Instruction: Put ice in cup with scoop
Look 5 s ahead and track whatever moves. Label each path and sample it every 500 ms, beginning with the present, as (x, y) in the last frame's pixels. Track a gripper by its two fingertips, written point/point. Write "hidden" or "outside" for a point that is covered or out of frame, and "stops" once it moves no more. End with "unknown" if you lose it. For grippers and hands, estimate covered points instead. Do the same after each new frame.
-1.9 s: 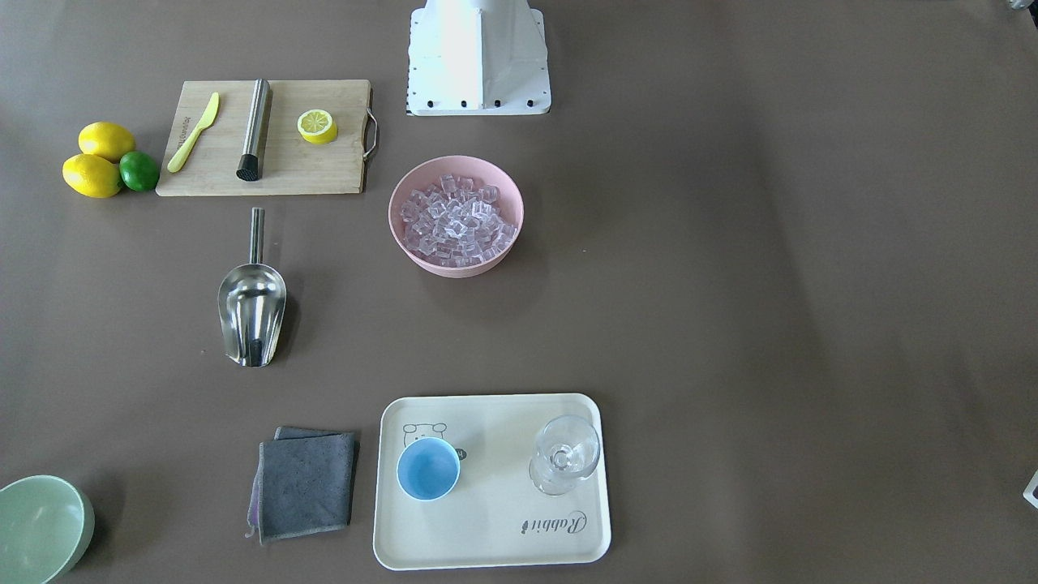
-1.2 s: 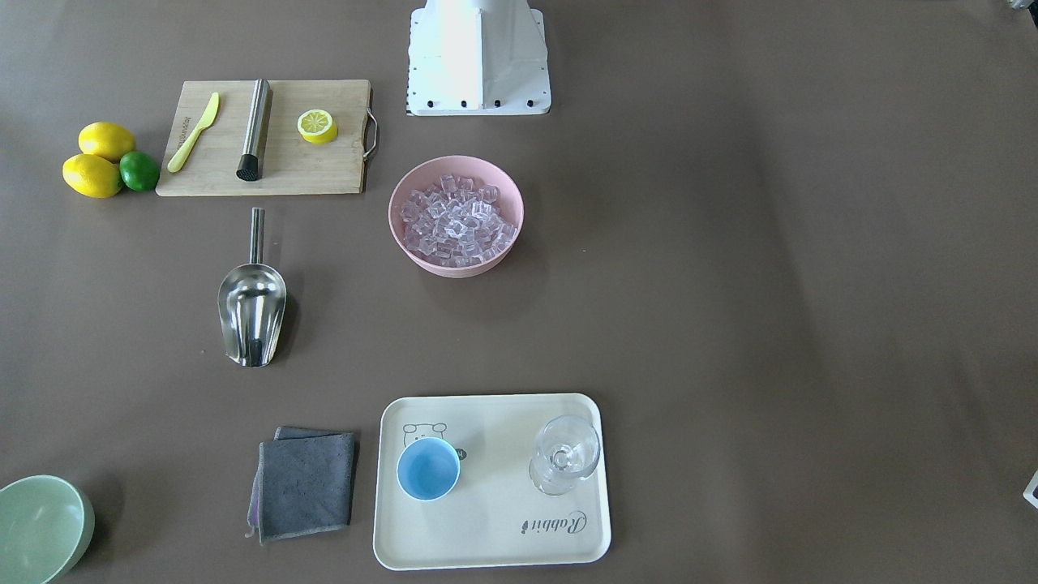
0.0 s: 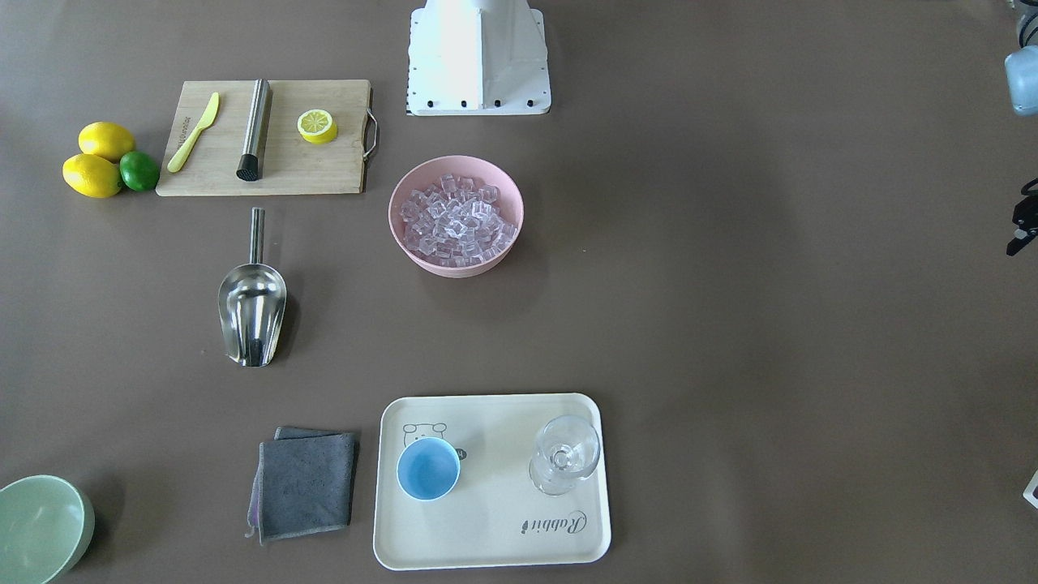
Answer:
robot's left gripper: outside/(1010, 252) (986, 308)/(920, 264) (881, 325)/(837, 277) (736, 302)/(716, 254) (663, 266)/(658, 217) (633, 254)/(633, 205) (628, 251)/(628, 203) (605, 253)/(605, 207) (566, 255)/(563, 210) (541, 264)/(538, 217) (535, 261)/(532, 212)
robot's right gripper: outside outside outside outside (1, 237)/outside (74, 235)/(9, 237) (177, 243)/(116, 239) (244, 241)/(185, 236) (262, 231)/(204, 228) (267, 227)/(209, 226) (271, 225)/(218, 225)

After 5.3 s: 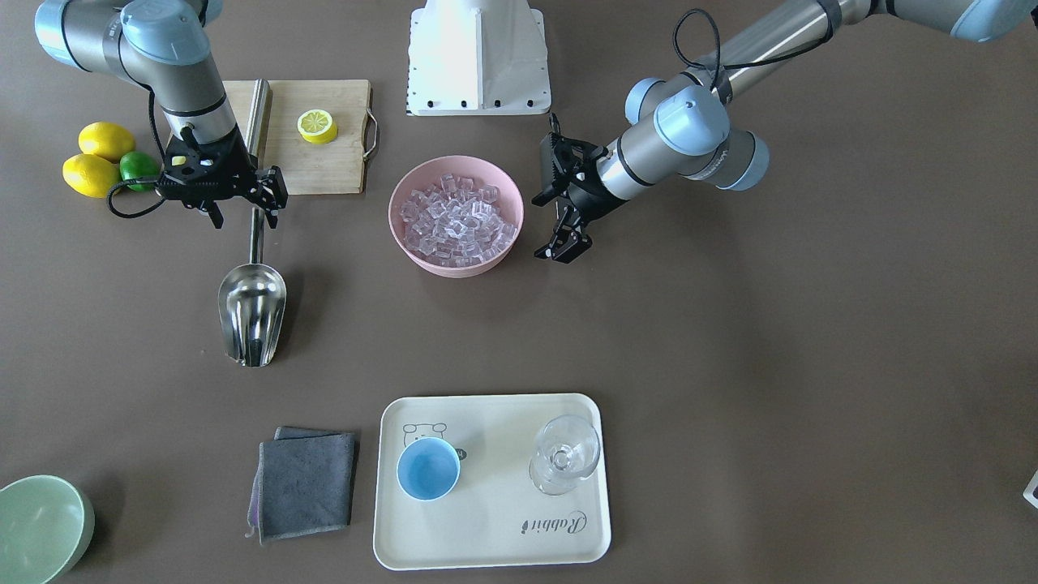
metal scoop: (253, 298) (253, 298) (249, 299) (247, 294) (250, 274) (252, 254) (256, 223) (271, 200) (295, 190) (320, 181) (333, 176)
robot's right gripper: (274, 225)/(223, 225) (272, 227)/(233, 228) (272, 230)/(238, 231) (266, 231)/(252, 232) (258, 213)/(245, 214) (236, 190)/(222, 194) (238, 171)/(225, 176) (231, 133)/(218, 139) (253, 125)/(242, 133) stops

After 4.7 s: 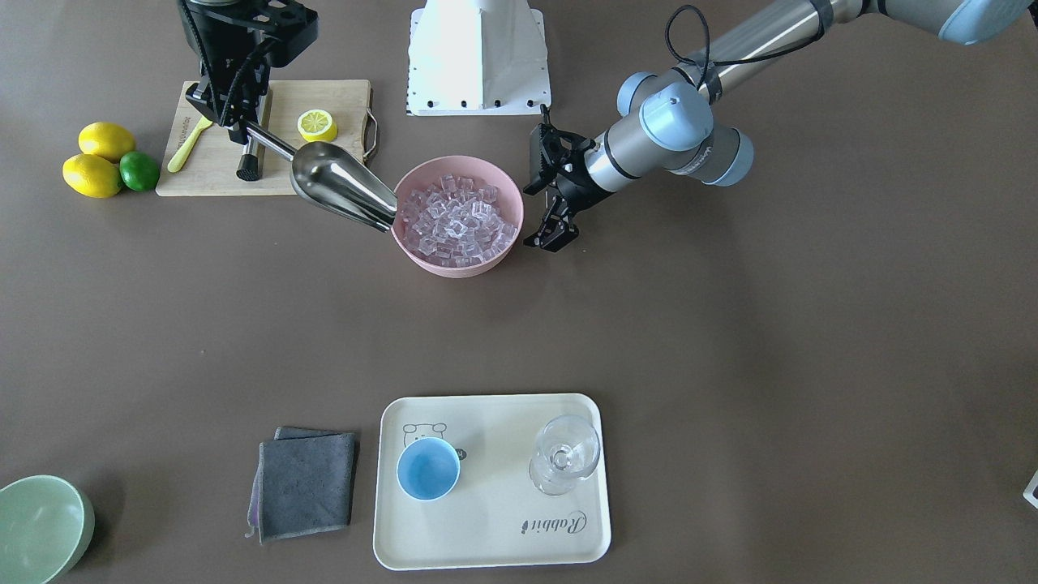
metal scoop: (331, 177) (335, 175) (340, 172) (343, 168) (347, 164) (354, 166) (361, 167) (368, 170) (373, 175) (381, 181) (395, 189)
robot's right gripper: (253, 133)/(244, 142) (254, 126)/(247, 135) (256, 133)/(251, 142) (260, 131)/(256, 140) (263, 131)/(261, 141) (268, 122)/(267, 133) (285, 128)/(283, 140) (299, 135)/(297, 147) (297, 136)/(296, 148) (307, 144)/(306, 157) (324, 152)/(323, 165)

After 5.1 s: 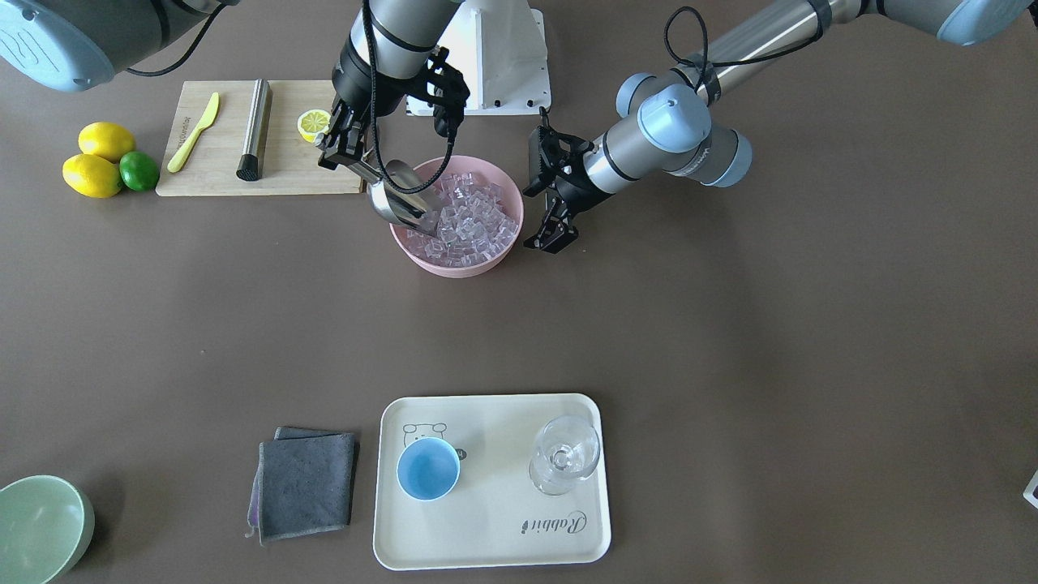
metal scoop: (399, 191) (405, 194) (409, 195) (412, 196) (413, 197) stops
small heap of clear ice cubes: (452, 216) (455, 217) (458, 216) (462, 214) (464, 211) (467, 209) stops
robot's right gripper: (327, 153)/(326, 166) (339, 156)/(338, 168) (337, 167)/(336, 179) (337, 174)/(336, 185) (332, 183)/(331, 194) (337, 184)/(336, 195) (338, 191)/(338, 201) (340, 195)/(340, 205) (345, 193)/(346, 203) (351, 192)/(352, 202) (341, 208)/(342, 218)

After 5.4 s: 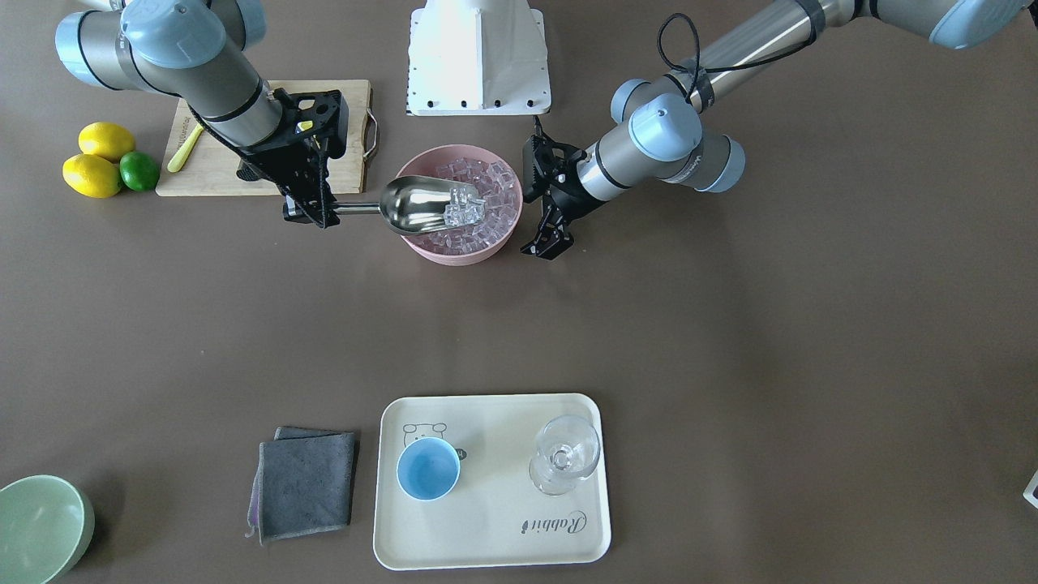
metal scoop: (417, 206) (415, 205) (393, 218) (369, 233) (335, 291) (298, 363) (320, 392) (351, 415) (360, 417) (360, 411) (360, 406)
small heap of clear ice cubes: (464, 206) (464, 206) (441, 225) (416, 245) (380, 311) (339, 392) (358, 422) (385, 445) (400, 451) (410, 451) (420, 451)
robot's left gripper: (519, 255)/(518, 208) (519, 256)/(518, 208) (520, 256)/(519, 208) (521, 255)/(519, 208) (533, 241)/(530, 193) (566, 230)/(560, 181) (598, 232)/(591, 185) (669, 266)/(651, 217) (804, 287)/(760, 235) (1006, 263)/(935, 222) outside/(979, 207)
robot's right gripper: (336, 212)/(336, 223) (332, 208)/(330, 220) (297, 221)/(293, 233) (236, 244)/(229, 258) (212, 289)/(202, 302) (229, 325)/(217, 338) (248, 354)/(235, 367) (274, 358)/(261, 371) (282, 344)/(270, 357) (284, 337)/(273, 350) (280, 335)/(267, 349)

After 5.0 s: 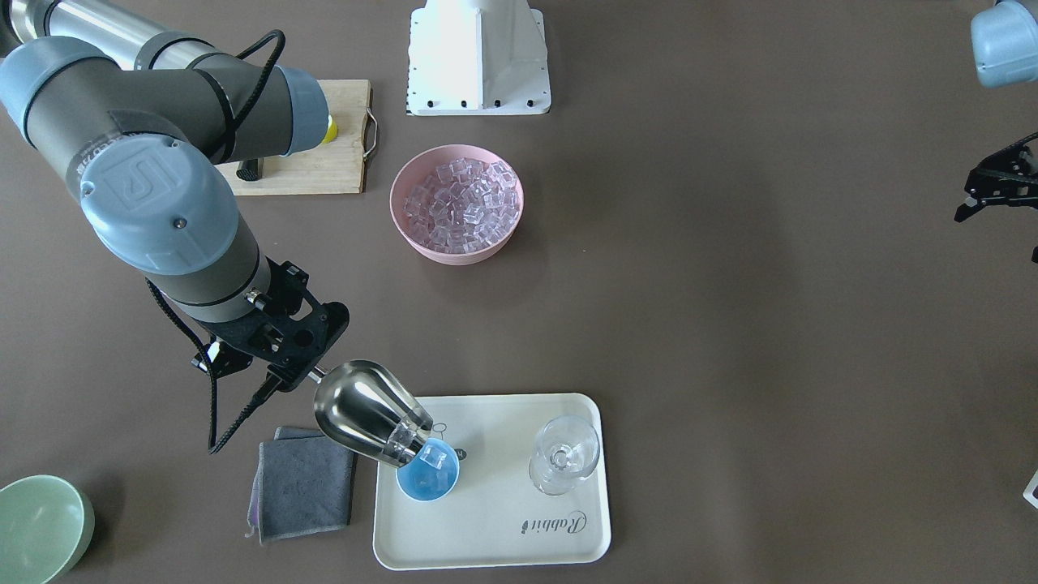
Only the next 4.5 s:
metal scoop: (360, 406) (357, 412) (313, 405) (202, 379) (91, 353) (28, 341) (34, 348) (38, 351) (45, 351) (54, 351)
small heap of clear ice cubes: (420, 451) (428, 465) (433, 474) stops
robot's left gripper: outside/(978, 208) outside/(1025, 190) outside/(1033, 173) outside outside outside outside outside outside outside
robot's right gripper: (280, 335)/(267, 349) (271, 336)/(257, 349) (184, 297)/(168, 308) (110, 251)/(93, 256) (64, 242)/(48, 242) (62, 258)/(47, 258) (66, 266)/(52, 266) (72, 269)/(58, 270) (85, 265)/(43, 266) (72, 250)/(10, 255)

